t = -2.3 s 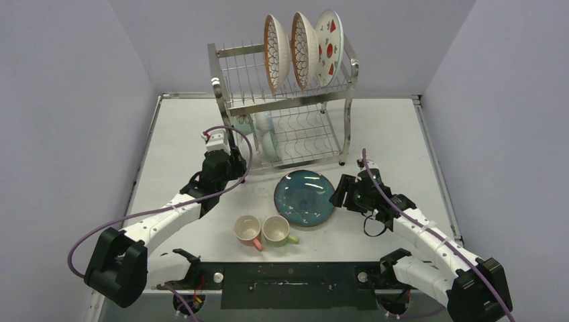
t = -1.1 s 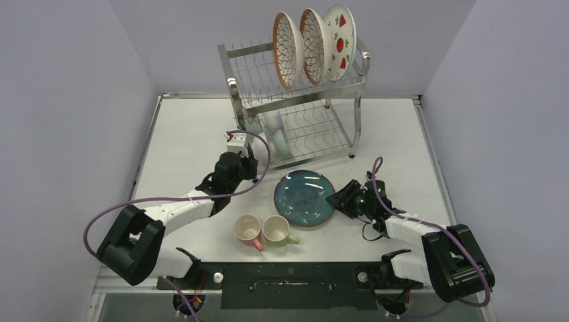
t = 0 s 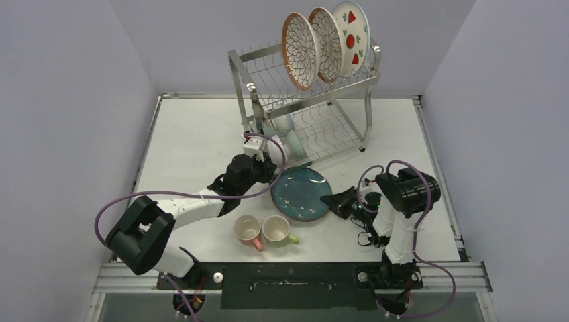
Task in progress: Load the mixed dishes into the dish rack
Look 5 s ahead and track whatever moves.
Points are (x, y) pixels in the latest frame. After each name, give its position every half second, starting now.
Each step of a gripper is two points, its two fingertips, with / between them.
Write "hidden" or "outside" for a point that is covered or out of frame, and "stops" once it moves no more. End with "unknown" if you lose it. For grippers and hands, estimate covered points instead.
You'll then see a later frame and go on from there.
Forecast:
teal plate: (301, 194) (301, 194) (309, 198) (325, 204) (343, 211) (353, 183) (349, 135) (316, 93) (282, 59) (273, 58) (274, 54)
robot's left gripper: (271, 164)/(276, 165) (271, 164)/(276, 166) (268, 167)/(283, 171) (261, 167)/(284, 172) (257, 170)/(281, 173) (249, 171)/(272, 173) (219, 153)/(247, 163) (202, 165)/(232, 175) (195, 166)/(226, 173) stops
robot's right gripper: (321, 200)/(322, 202) (322, 199)/(323, 201) (326, 202)/(327, 204) (345, 211)/(347, 212) (363, 212)/(366, 214) (377, 185)/(380, 186) (378, 137)/(381, 138) (365, 59)/(368, 59) (308, 51)/(312, 50) (310, 35)/(314, 35) (311, 32)/(315, 32)

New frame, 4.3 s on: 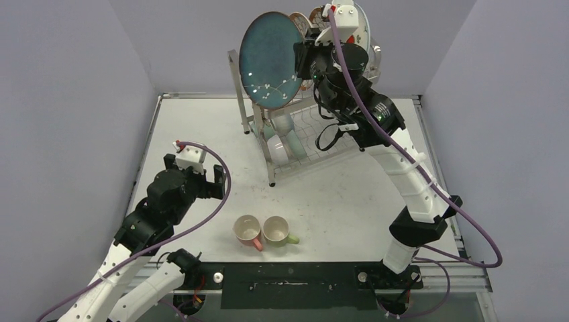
teal plate: (272, 60) (274, 56) (275, 52) (265, 53) (255, 60) (256, 62) (259, 61) (262, 61) stops
robot's left gripper: (194, 166)/(225, 173) (195, 166)/(226, 174) (195, 166)/(226, 174) (196, 166)/(226, 174) (195, 166)/(226, 174) (194, 166)/(225, 174) (195, 166)/(225, 174) (195, 166)/(225, 174) (195, 166)/(226, 174) (198, 167)/(228, 174) (213, 167)/(241, 171)
robot's right gripper: (298, 43)/(302, 43) (315, 31)/(319, 32) (300, 34)/(305, 34) (281, 38)/(285, 37) (266, 44)/(270, 42) (264, 47)/(268, 46) (262, 47)/(282, 41) (260, 48)/(291, 40) (288, 45)/(328, 41) (331, 91)/(369, 89) (360, 138)/(389, 145)

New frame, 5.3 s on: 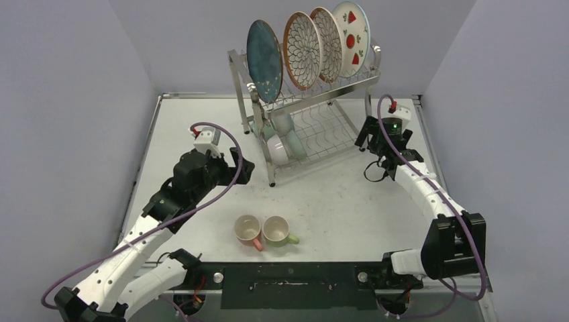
teal plate: (265, 61) (265, 61) (265, 61) (262, 63) (253, 65) (238, 65) (233, 65) (233, 63) stops
two-tier metal dish rack with dishes: (303, 106) (303, 106) (303, 106) (302, 108) (297, 112) (286, 113) (280, 114) stops
robot's left gripper: (227, 163)/(253, 164) (236, 160)/(261, 158) (237, 161)/(261, 159) (234, 164)/(258, 162) (229, 167)/(254, 166) (215, 171)/(238, 166) (217, 171)/(224, 168) (220, 172)/(222, 171) (209, 154)/(211, 152) (205, 172)/(217, 162) (203, 186)/(219, 172)
robot's right gripper: (362, 138)/(388, 147) (360, 120)/(380, 129) (364, 118)/(373, 122) (363, 118)/(371, 122) (357, 136)/(365, 138) (340, 152)/(347, 154) (338, 159)/(344, 160) (333, 173)/(334, 173) (331, 169)/(347, 170) (318, 191)/(336, 185) (292, 216)/(310, 202)

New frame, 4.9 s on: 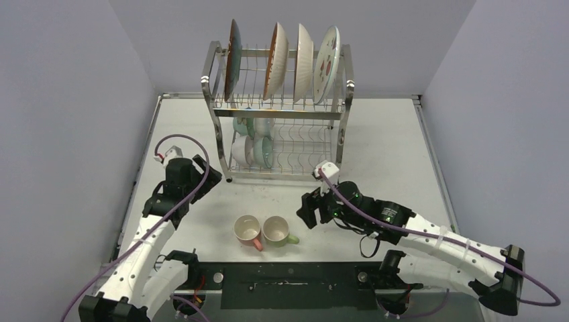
light green mug: (277, 231) (277, 231) (278, 231) (284, 230) (299, 216) (299, 214) (303, 217) (309, 220) stops
robot's left gripper: (203, 187)/(219, 174) (197, 182)/(218, 171) (201, 185)/(223, 177) (208, 187)/(229, 181) (233, 186)/(249, 184) (264, 199)/(284, 203) (274, 201)/(293, 205) (279, 206)/(298, 210) (281, 211)/(300, 216) (291, 210)/(304, 214) (297, 216)/(299, 216)
robot's right gripper: (298, 212)/(315, 199) (280, 229)/(295, 213) (278, 230)/(288, 219) (291, 223)/(293, 221) (308, 207)/(310, 206) (305, 205)/(308, 203) (311, 213)/(314, 212) (315, 219)/(320, 218) (309, 213)/(325, 210) (328, 203)/(344, 201) (334, 204)/(351, 203)

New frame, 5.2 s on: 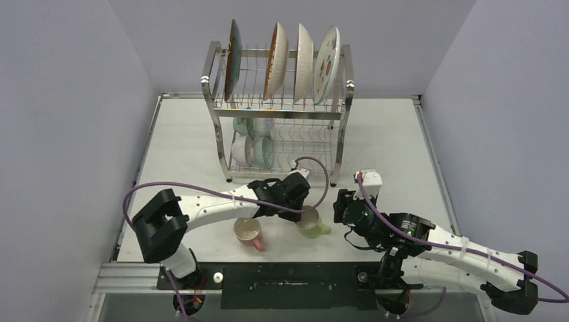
light green mug: (311, 222) (298, 211) (294, 193) (292, 179) (286, 172) (283, 172) (280, 171) (277, 169) (275, 167) (275, 167) (281, 167)
robot's left gripper: (297, 216)/(299, 217) (284, 208)/(286, 208) (282, 188)/(283, 187) (281, 176)/(282, 176) (280, 167)/(280, 167) (277, 166)/(277, 166) (278, 167)/(277, 167) (276, 163)/(275, 164) (275, 163)/(274, 163) (275, 163)/(275, 163) (275, 167)/(270, 171)
robot's right gripper: (335, 204)/(352, 203) (335, 201)/(356, 200) (320, 202)/(342, 195) (303, 198)/(323, 188) (294, 187)/(309, 180) (282, 181)/(291, 172) (279, 175)/(286, 166) (276, 171)/(282, 162) (272, 169)/(277, 159) (272, 168)/(277, 159) (277, 167)/(284, 159)

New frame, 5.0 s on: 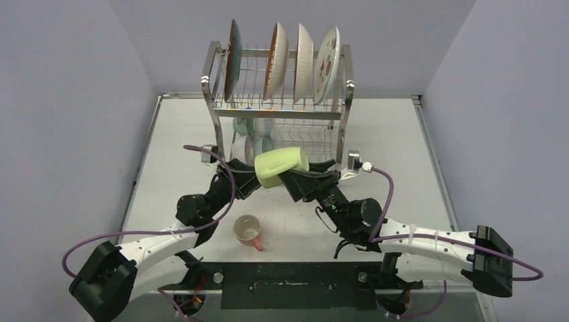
light green mug: (281, 167) (302, 169) (298, 166) (295, 153) (295, 138) (294, 127) (292, 123) stops
robot's left gripper: (275, 168)/(270, 171) (253, 171)/(251, 174) (251, 177)/(250, 178) (243, 172)/(251, 175) (219, 170)/(234, 175) (215, 176)/(232, 181) stops
robot's right gripper: (278, 167)/(285, 159) (293, 170)/(312, 161) (287, 170)/(313, 162) (285, 155)/(310, 152) (288, 146)/(311, 146) (287, 132)/(308, 134) (285, 119)/(306, 123) (282, 121)/(306, 124) (280, 125)/(305, 128) (285, 129)/(310, 133) (281, 143)/(307, 145)

